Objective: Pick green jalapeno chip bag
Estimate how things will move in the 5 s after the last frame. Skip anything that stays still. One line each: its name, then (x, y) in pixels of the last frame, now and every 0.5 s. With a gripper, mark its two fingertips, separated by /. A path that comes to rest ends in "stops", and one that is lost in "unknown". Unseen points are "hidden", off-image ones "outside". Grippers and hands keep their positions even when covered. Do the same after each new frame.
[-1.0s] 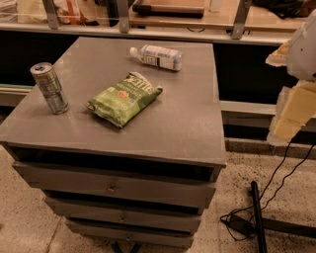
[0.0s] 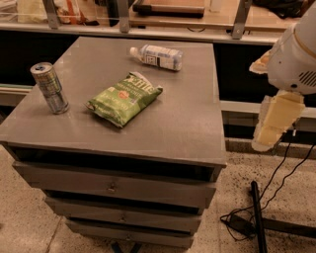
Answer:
robot gripper with yellow fingers: (260, 147)/(251, 69) (243, 148)/(242, 74) (227, 149)/(233, 79) (206, 151)/(221, 84) (185, 154)/(207, 88) (171, 152)/(199, 87) (158, 137)/(188, 79) (144, 126)/(177, 74) (136, 123)/(168, 77) (127, 121)/(160, 78) (118, 119)/(154, 78)

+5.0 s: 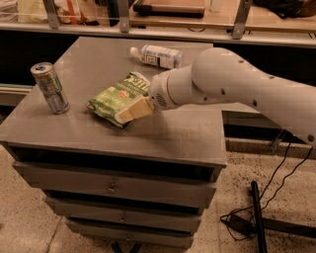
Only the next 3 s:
green jalapeno chip bag: (124, 99) (123, 99) (120, 96) (117, 95) (115, 94) (112, 85) (110, 60)
robot gripper with yellow fingers: (118, 119)/(154, 78) (116, 118)/(150, 81) (118, 115)/(145, 84) (119, 111)/(139, 88) (121, 107)/(133, 93) (122, 95)/(129, 88) (124, 70)/(129, 62)

